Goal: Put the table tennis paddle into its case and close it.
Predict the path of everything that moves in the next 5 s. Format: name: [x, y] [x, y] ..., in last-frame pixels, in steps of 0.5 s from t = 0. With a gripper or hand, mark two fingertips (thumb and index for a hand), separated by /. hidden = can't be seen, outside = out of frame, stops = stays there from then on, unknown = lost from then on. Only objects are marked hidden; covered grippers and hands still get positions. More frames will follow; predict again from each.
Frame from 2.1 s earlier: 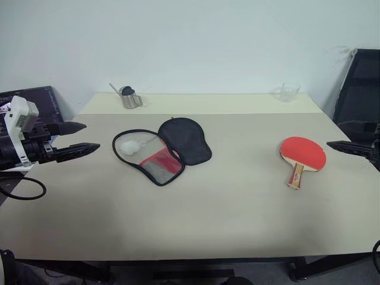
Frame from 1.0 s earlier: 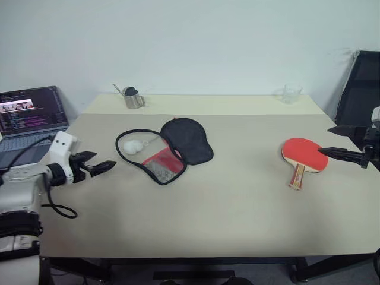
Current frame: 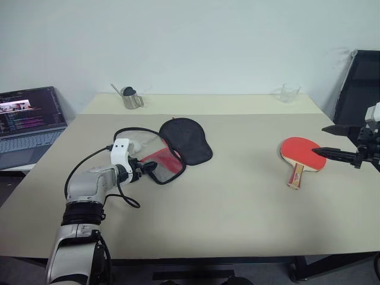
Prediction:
red and black paddle case: [164, 149] [175, 148] [191, 150] [209, 155] [206, 149] [198, 147] [195, 149] stops
white plush zipper charm: [132, 147] [135, 145] [146, 143] [168, 140] [174, 141] stops
left gripper: [141, 160]/[157, 164] [159, 159]/[163, 160] [176, 160]/[178, 161] [188, 162]/[189, 164] [180, 154]/[182, 156] [171, 153]/[174, 155] [152, 147]/[164, 156] [156, 144]/[164, 158] [163, 141]/[170, 158] [165, 141]/[172, 157] [167, 142]/[174, 158]
right gripper: [311, 150]/[321, 129] [312, 148]/[323, 128] [314, 151]/[325, 130] [317, 154]/[328, 135] [317, 156]/[329, 136] [316, 156]/[328, 136] [314, 153]/[328, 134] [306, 156]/[325, 148] [297, 163]/[316, 161] [286, 168]/[303, 165] [284, 163]/[296, 161]

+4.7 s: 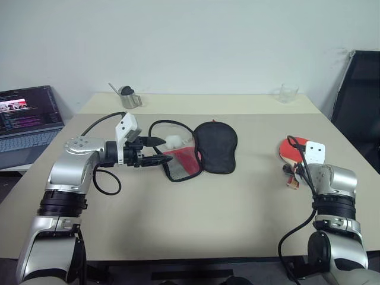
red table tennis paddle: [302, 159] [295, 149] [267, 130] [226, 125] [214, 134] [215, 138] [216, 140] stops
red and black paddle case: [195, 149] [194, 149] [192, 149] [193, 148] [195, 148] [195, 148] [195, 148] [195, 148] [195, 147] [196, 147] [208, 142]
left gripper: [166, 142]/[173, 158] [167, 142]/[174, 158] [167, 142]/[173, 158] [162, 145]/[170, 162] [160, 149]/[168, 165] [157, 148]/[166, 163] [150, 144]/[161, 158] [144, 140]/[156, 152] [152, 151]/[163, 160] [162, 155]/[168, 159] [189, 141]/[191, 143]
right gripper: [283, 168]/[299, 166] [284, 159]/[295, 157] [263, 142]/[271, 141] [224, 139]/[232, 137] [214, 148]/[221, 146] [213, 147]/[223, 145] [212, 139]/[227, 137] [211, 131]/[230, 128] [220, 139]/[238, 131] [221, 151]/[238, 139] [226, 160]/[240, 146]

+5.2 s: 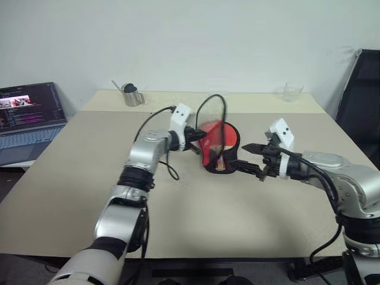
red table tennis paddle: [217, 141] [217, 141] [216, 142] [215, 142] [214, 142] [216, 146] [218, 161] [219, 177] [220, 189] [220, 199] [220, 199]
red and black paddle case: [217, 138] [215, 144] [215, 145] [214, 144] [214, 144] [217, 148] [219, 164] [220, 180] [221, 194] [221, 205] [220, 206]
white plush zipper charm: hidden hidden hidden hidden [173, 140] [173, 140] [173, 140] [178, 142] [183, 147] [188, 151] [188, 151]
left gripper: [205, 132]/[207, 134] [203, 138]/[205, 140] [196, 134]/[198, 136] [187, 143]/[189, 144] [178, 151]/[179, 153] [180, 151]/[181, 153] [181, 149]/[182, 151] [184, 152]/[185, 154] [187, 153]/[188, 155] stops
right gripper: [228, 163]/[242, 147] [238, 150]/[255, 140] [234, 150]/[248, 146] [228, 157]/[238, 153] [223, 163]/[227, 160] [226, 170]/[228, 167] [229, 190]/[231, 187] [232, 211]/[233, 208] [233, 228]/[235, 225] [234, 242]/[236, 239] [235, 239]/[244, 229]

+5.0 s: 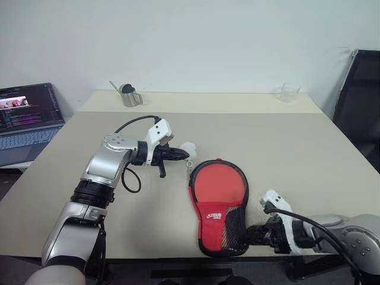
left gripper: [188, 154]/[189, 156] [181, 148]/[182, 150] [180, 137]/[185, 139] [183, 134]/[192, 138] [181, 139]/[192, 143] [179, 128]/[192, 132] [183, 144]/[199, 149] [188, 153]/[202, 157] [198, 152]/[209, 157] [208, 151]/[216, 156] [218, 150]/[224, 155]
right gripper: [235, 239]/[244, 229] [261, 205]/[271, 194] [221, 158]/[237, 149] [204, 179]/[221, 168] [200, 182]/[217, 170] [198, 188]/[214, 174] [195, 190]/[211, 175] [195, 191]/[210, 176] [194, 192]/[209, 177] stops

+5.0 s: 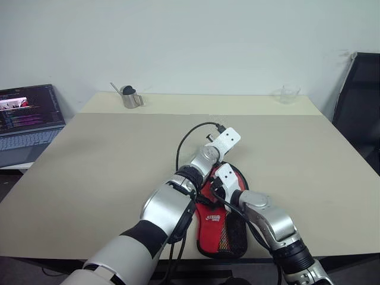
white handheld controller: hidden hidden [10, 139] [17, 175] hidden hidden hidden hidden hidden hidden hidden
left gripper: [218, 150]/[224, 155] [226, 147]/[231, 152] [230, 148]/[235, 153] [235, 151]/[239, 156] [232, 145]/[241, 158] [230, 140]/[244, 160] [225, 132]/[239, 150] [200, 112]/[213, 128] [196, 135]/[206, 153] [207, 154]/[220, 172] [201, 163]/[217, 178]
right gripper: [192, 195]/[208, 179] [195, 197]/[210, 180] [197, 199]/[213, 183] [198, 202]/[214, 186] [197, 201]/[212, 185] [196, 200]/[211, 184] [198, 197]/[213, 180] [226, 200]/[235, 179] [247, 164]/[260, 153] [241, 137]/[259, 136] [221, 139]/[239, 138]
human hand on the left: outside outside [1, 150]/[17, 125] [2, 186]/[37, 170] outside outside outside outside outside outside outside

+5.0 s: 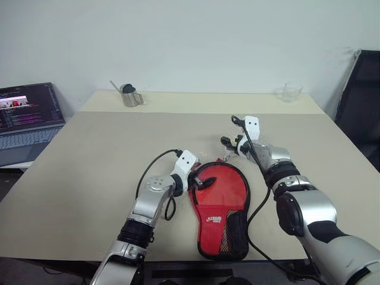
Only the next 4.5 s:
red table tennis paddle: [220, 202] [220, 202] [220, 202] [220, 203] [221, 205] [223, 205] [225, 206] [226, 207] [227, 208] [230, 211]
red and black paddle case: [220, 211] [220, 211] [220, 211] [220, 211] [221, 211] [223, 212] [225, 212] [226, 213] [227, 215] [230, 217]
white plush zipper charm: [232, 148] [232, 148] [233, 150] [233, 151] [234, 152] [247, 155] [261, 158] [269, 171] [270, 190] [277, 205]
left gripper: [201, 163]/[217, 178] [210, 166]/[226, 183] [213, 165]/[229, 181] [214, 166]/[230, 182] [216, 169]/[230, 184] [218, 169]/[232, 185] [220, 170]/[234, 186] [221, 171]/[235, 186] [223, 172]/[237, 188] [226, 174]/[239, 190]
right gripper: [221, 139]/[239, 138] [224, 136]/[241, 135] [226, 139]/[243, 138] [228, 146]/[240, 144] [229, 153]/[236, 150] [242, 157]/[249, 153] [255, 161]/[262, 157] [267, 175]/[273, 171] [270, 194]/[275, 189] [278, 211]/[284, 205]

